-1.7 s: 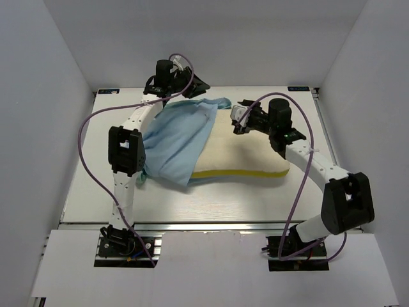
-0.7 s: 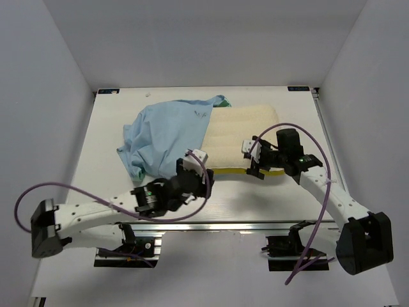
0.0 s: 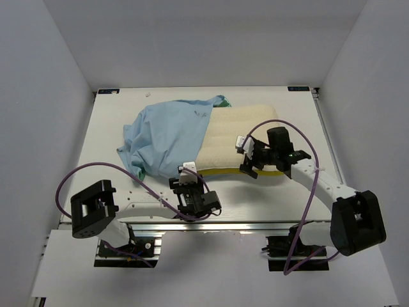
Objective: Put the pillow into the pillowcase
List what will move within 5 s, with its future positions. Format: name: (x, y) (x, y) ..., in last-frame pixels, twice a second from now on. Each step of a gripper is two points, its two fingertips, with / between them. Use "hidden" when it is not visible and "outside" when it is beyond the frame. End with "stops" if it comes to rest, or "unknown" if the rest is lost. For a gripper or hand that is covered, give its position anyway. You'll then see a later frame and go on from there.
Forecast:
cream pillow with yellow edge: (222, 140) (222, 140) (222, 140) (222, 140) (222, 140) (221, 139) (215, 138) (208, 143) (201, 143) (197, 128) (208, 129)
blue and green pillowcase: (169, 138) (169, 138) (169, 138) (169, 138) (169, 138) (166, 139) (164, 142) (165, 151) (166, 156) (162, 135) (169, 121)
robot's left gripper: (178, 187)/(194, 185) (178, 184)/(184, 182) (181, 180)/(193, 176) (180, 182)/(189, 180) (184, 177)/(184, 177) (190, 173)/(190, 173) (191, 175)/(191, 175) (211, 158)/(211, 158) (228, 129)/(228, 129) (242, 101)/(242, 101) (259, 107)/(259, 107)
robot's right gripper: (240, 170)/(244, 151) (241, 169)/(246, 150) (244, 175)/(248, 155) (244, 175)/(248, 155) (250, 180)/(252, 159) (253, 176)/(254, 157) (247, 153)/(247, 153) (230, 150)/(230, 150) (218, 139)/(219, 139) (216, 118)/(216, 118) (234, 108)/(234, 108)

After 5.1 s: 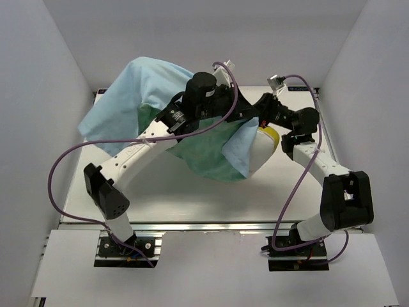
cream pillow with yellow edge: (212, 131) (225, 139) (223, 140) (218, 140) (217, 140) (217, 140) (217, 140) (217, 140) (219, 139) (221, 135) (221, 128)
blue and green pillowcase: (173, 120) (211, 113) (217, 119) (218, 127) (219, 128) (219, 128) (219, 128) (219, 128) (219, 127) (221, 124) (219, 118)
robot's left gripper: (260, 113)/(260, 113) (266, 119)/(266, 119) (261, 134)/(262, 134) (242, 117)/(257, 119) (200, 155)/(213, 170) (200, 148)/(212, 163) (171, 173)/(183, 169) (173, 196)/(182, 184) (178, 192)/(182, 183) (189, 180)/(193, 174) (195, 141)/(198, 139)
robot's right gripper: (234, 113)/(233, 113) (245, 114)/(245, 114) (278, 112)/(288, 111) (272, 154)/(280, 137) (246, 187)/(246, 164) (244, 187)/(246, 164) (215, 170)/(221, 150) (193, 170)/(199, 151) (198, 157)/(200, 151) (193, 162)/(193, 162) (186, 149)/(186, 149)

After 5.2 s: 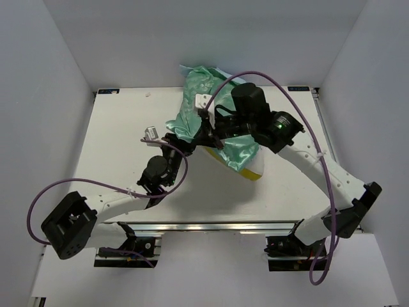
cream pillow with yellow edge: (220, 126) (216, 130) (225, 137) (226, 138) (226, 138) (226, 137) (226, 136) (225, 132) (224, 123) (225, 114) (222, 109)
blue and green pillowcase: (219, 116) (222, 117) (229, 128) (230, 127) (228, 133) (228, 133) (226, 128) (226, 125) (227, 119) (228, 113) (228, 109)
robot's left gripper: (194, 129)/(196, 127) (167, 137)/(169, 134) (178, 153)/(182, 148) (178, 162)/(184, 155) (192, 190)/(199, 182) (215, 209)/(223, 201) (228, 198)/(233, 190) (238, 178)/(239, 175) (228, 151)/(229, 150) (241, 124)/(241, 123) (232, 134)/(234, 132)
robot's right gripper: (190, 143)/(190, 143) (222, 179)/(222, 179) (201, 170)/(201, 170) (215, 159)/(220, 148) (246, 186)/(251, 165) (245, 194)/(248, 174) (238, 169)/(238, 169) (237, 173)/(237, 173) (244, 171)/(244, 171) (237, 155)/(237, 155) (236, 143)/(236, 143)

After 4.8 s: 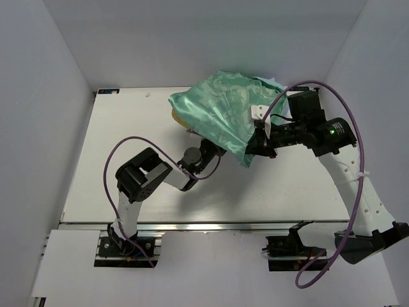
cream pillow with yellow edge: (226, 113) (218, 104) (213, 118) (234, 158) (252, 173) (248, 170) (247, 173) stops
blue and green pillowcase: (230, 112) (226, 105) (217, 121) (232, 160) (243, 183) (238, 181) (236, 181) stops
robot's left gripper: (236, 134)/(237, 133) (224, 116)/(227, 115) (196, 69)/(203, 69) (228, 53)/(236, 55) (251, 144)/(257, 146) (249, 170)/(254, 171) (244, 161)/(251, 161) (220, 149)/(228, 149) (196, 147)/(214, 150) (163, 153)/(180, 153) (175, 162)/(180, 162)
robot's right gripper: (240, 152)/(240, 152) (229, 133)/(229, 133) (227, 81)/(227, 81) (275, 98)/(275, 98) (300, 133)/(300, 133) (303, 131)/(303, 131) (305, 141)/(315, 139) (287, 149)/(299, 135) (281, 151)/(295, 140) (279, 154)/(294, 141) (278, 157)/(292, 144)

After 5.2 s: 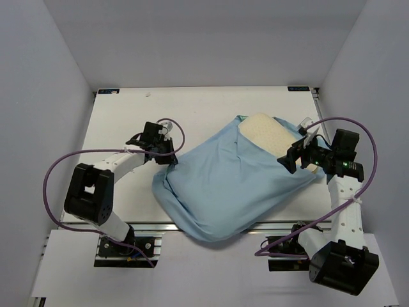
cream pillow with yellow edge: (243, 174) (223, 161) (211, 157) (211, 157) (211, 157) (211, 157) (210, 158) (205, 161) (201, 162) (194, 170) (193, 171)
blue and green pillowcase: (233, 181) (215, 169) (201, 163) (201, 163) (201, 163) (201, 163) (200, 165) (194, 170) (189, 172) (187, 175) (187, 175)
robot's left gripper: (175, 162)/(176, 162) (167, 126)/(167, 126) (141, 102)/(147, 95) (211, 134)/(222, 138) (229, 146)/(245, 146) (217, 114)/(235, 108) (219, 125)/(227, 123) (226, 129)/(226, 129) (247, 110)/(247, 110) (230, 146)/(230, 146) (228, 143)/(243, 139)
robot's right gripper: (278, 158)/(292, 145) (276, 161)/(289, 147) (276, 162)/(290, 149) (280, 161)/(295, 152) (273, 150)/(286, 148) (264, 123)/(275, 121) (248, 116)/(259, 114) (247, 126)/(247, 126) (226, 136)/(226, 136) (238, 136)/(244, 136) (255, 154)/(263, 149)

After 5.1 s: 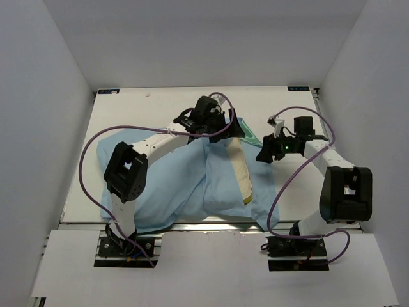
cream pillow with yellow edge: (193, 171) (193, 171) (193, 171) (193, 171) (191, 169) (189, 167) (189, 167) (191, 165) (193, 163) (197, 161) (201, 158)
blue and green pillowcase: (187, 175) (187, 175) (187, 175) (189, 175) (191, 173) (189, 171) (189, 171) (189, 170) (190, 168) (195, 166) (198, 162)
robot's left gripper: (228, 139)/(244, 135) (227, 165)/(246, 167) (219, 173)/(239, 175) (218, 175)/(238, 178) (209, 168)/(229, 170) (207, 168)/(226, 169) (208, 169)/(227, 170) (208, 169)/(227, 170) (210, 166)/(229, 166) (217, 165)/(235, 164) (223, 159)/(241, 156)
robot's right gripper: (256, 158)/(263, 154) (250, 173)/(261, 166) (247, 169)/(254, 164) (263, 161)/(263, 161) (287, 148)/(287, 148) (289, 155)/(291, 155) (247, 158)/(256, 151) (245, 163)/(245, 162) (266, 146)/(266, 146) (255, 157)/(255, 157) (244, 145)/(244, 145)

